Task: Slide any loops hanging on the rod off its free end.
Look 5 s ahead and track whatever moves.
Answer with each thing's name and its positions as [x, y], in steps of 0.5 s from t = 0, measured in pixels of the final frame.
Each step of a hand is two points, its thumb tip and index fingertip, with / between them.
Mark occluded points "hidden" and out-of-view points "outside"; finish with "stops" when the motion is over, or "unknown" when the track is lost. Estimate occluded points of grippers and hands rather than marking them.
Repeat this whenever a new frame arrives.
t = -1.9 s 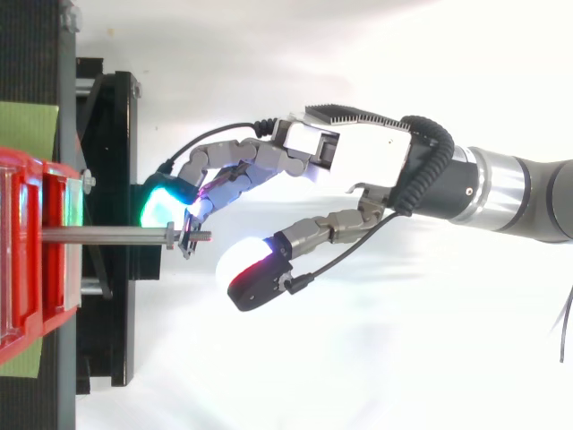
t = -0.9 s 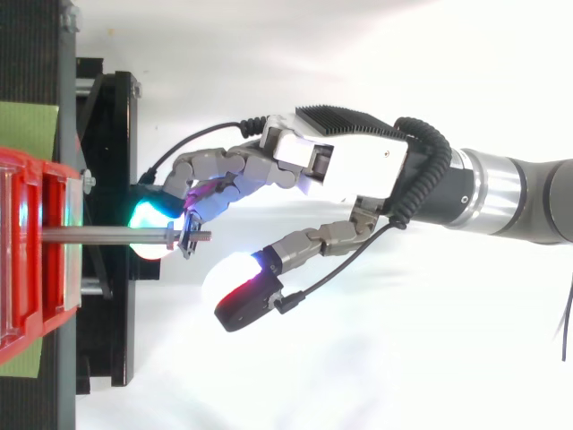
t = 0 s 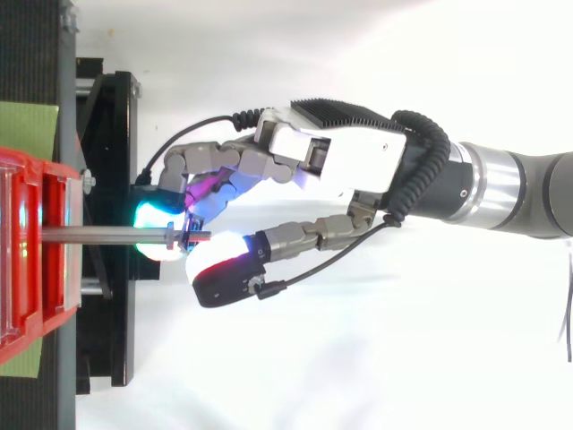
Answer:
black rectangular loop: [190, 231] [190, 225] [193, 218] [219, 212] [276, 196] [321, 198] [324, 207] [324, 213] [325, 218] [329, 227] [333, 239]
black rectangular loop: [188, 234] [182, 233] [180, 231] [203, 227] [267, 216] [309, 218] [317, 227] [316, 233] [317, 239] [324, 249] [331, 261]
black rectangular loop: [190, 236] [184, 234] [181, 233] [205, 230] [268, 218] [310, 221] [318, 229] [317, 236] [318, 242] [324, 251] [332, 264]
robot hand with glowing fingertips: [191, 279]/[158, 258] [191, 263]/[163, 264] [194, 254]/[168, 267] [217, 250]/[194, 263] [278, 237]/[260, 249] [320, 250]/[306, 254] [336, 278]/[311, 263] [333, 278]/[311, 270] [328, 277]/[312, 275] [327, 278]/[314, 278] [334, 288]/[313, 279]

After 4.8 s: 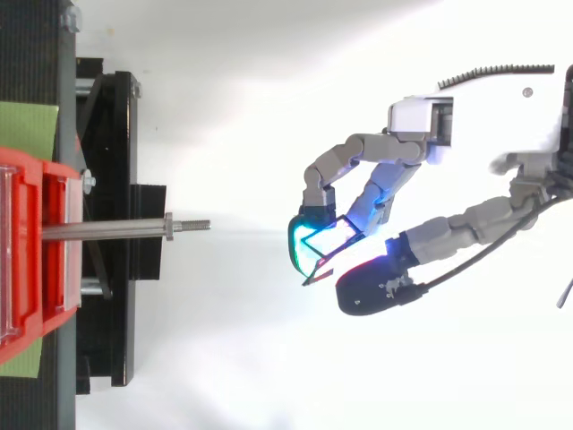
black rectangular loop: [333, 236] [334, 244] [331, 246] [334, 252] [340, 260] [343, 258] [344, 261] [344, 267] [343, 272] [345, 275] [345, 277]
black rectangular loop: [332, 259] [330, 265] [330, 270] [336, 276] [335, 276] [333, 275] [335, 277] [338, 280] [339, 281] [339, 286] [340, 287]
black rectangular loop: [333, 262] [331, 267] [331, 272] [335, 273] [337, 273] [335, 271] [337, 273] [339, 277] [341, 279] [341, 283] [342, 284]
robot hand with glowing fingertips: [331, 281]/[313, 279] [339, 299]/[312, 279] [327, 290]/[312, 283] [324, 285]/[313, 286] [329, 298]/[309, 288] [327, 299]/[310, 288] [321, 293]/[312, 291] [320, 299]/[313, 294] [322, 305]/[314, 295] [319, 301]/[315, 298] [319, 300]/[318, 300]

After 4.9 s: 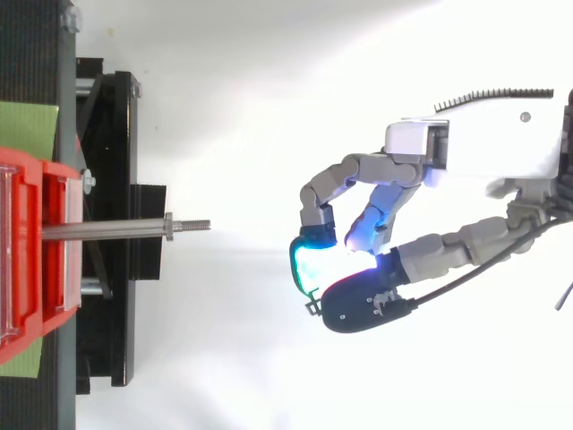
black rectangular loop: [345, 276] [348, 282] [351, 288] [354, 294] [354, 298] [355, 302] [357, 311] [357, 310] [357, 309] [360, 304] [362, 305]
black rectangular loop: [339, 286] [344, 292] [348, 298] [352, 304] [352, 309] [353, 313] [355, 316] [355, 317] [357, 316] [361, 309] [364, 308]
black rectangular loop: [341, 283] [345, 289] [349, 296] [353, 302] [353, 308] [354, 311] [355, 315] [356, 316] [358, 316] [362, 309] [365, 309]
robot hand with glowing fingertips: [319, 299]/[317, 298] [320, 305]/[323, 305] [322, 311]/[329, 311] [323, 316]/[336, 318] [324, 320]/[335, 322] [326, 326]/[335, 325] [331, 340]/[335, 327] [328, 335]/[337, 327] [321, 323]/[340, 329] [323, 327]/[340, 329] [330, 339]/[339, 330]

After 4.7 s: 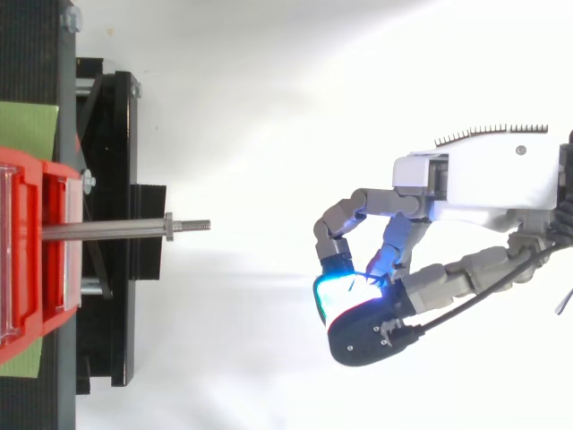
black rectangular loop: [360, 304] [364, 306] [365, 306] [364, 303] [366, 311] [368, 320] [367, 326] [366, 328] [368, 332] [372, 335] [374, 337]
black rectangular loop: [362, 307] [365, 309] [367, 309] [365, 305] [368, 314] [370, 323] [369, 328] [367, 331] [370, 335] [374, 337] [376, 340]
black rectangular loop: [363, 308] [366, 310] [368, 310] [366, 306] [368, 315] [371, 324] [370, 329] [368, 332] [371, 336] [374, 338] [377, 340]
robot hand with glowing fingertips: [326, 333]/[340, 330] [332, 342]/[338, 330] [337, 344]/[341, 330] [327, 322]/[342, 330] [329, 336]/[341, 336] [332, 350]/[339, 343] [331, 357]/[338, 348] [328, 357]/[339, 351] [329, 361]/[340, 353] [335, 370]/[341, 353] [338, 372]/[354, 357]

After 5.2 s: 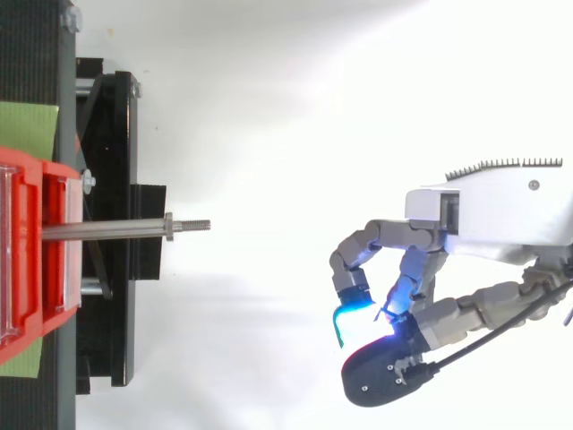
black rectangular loop: [375, 338] [375, 340] [373, 340] [374, 343] [374, 345] [371, 344] [370, 344] [368, 341] [370, 358] [369, 358] [337, 340]
black rectangular loop: [377, 340] [377, 342] [375, 343] [376, 346] [375, 348] [373, 346] [372, 347] [370, 344] [372, 360] [371, 360] [364, 350]
black rectangular loop: [378, 341] [378, 343] [376, 344] [377, 347] [376, 349] [374, 347] [373, 348] [370, 345] [373, 361] [372, 361] [364, 351]
robot hand with glowing fingertips: [339, 373]/[360, 359] [337, 368]/[362, 360] [333, 365]/[363, 362] [338, 378]/[359, 363] [340, 385]/[355, 364] [337, 376]/[356, 365] [335, 378]/[356, 370] [332, 375]/[354, 372] [344, 396]/[351, 374] [339, 392]/[350, 374] [330, 377]/[355, 373]

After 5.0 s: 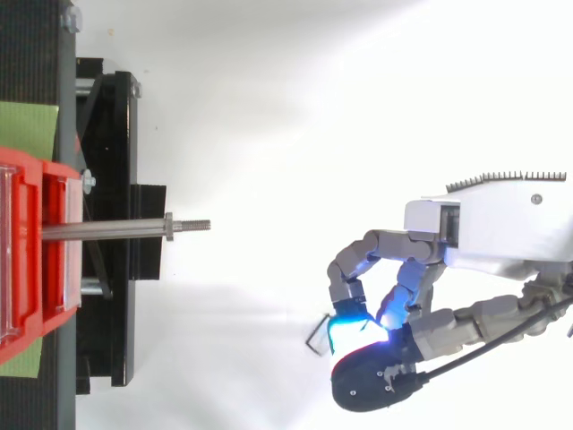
black rectangular loop: [364, 350] [365, 356] [365, 357] [363, 356] [361, 357] [360, 359] [362, 361] [363, 362] [363, 361] [362, 355] [362, 355]
robot hand with glowing fingertips: [330, 377]/[355, 373] [333, 382]/[357, 373] [335, 384]/[356, 373] [333, 382]/[356, 373] [333, 383]/[355, 373] [334, 385]/[353, 373] [342, 392]/[352, 373] [343, 393]/[352, 373] [342, 390]/[352, 373] [336, 382]/[356, 372] [336, 386]/[358, 372]

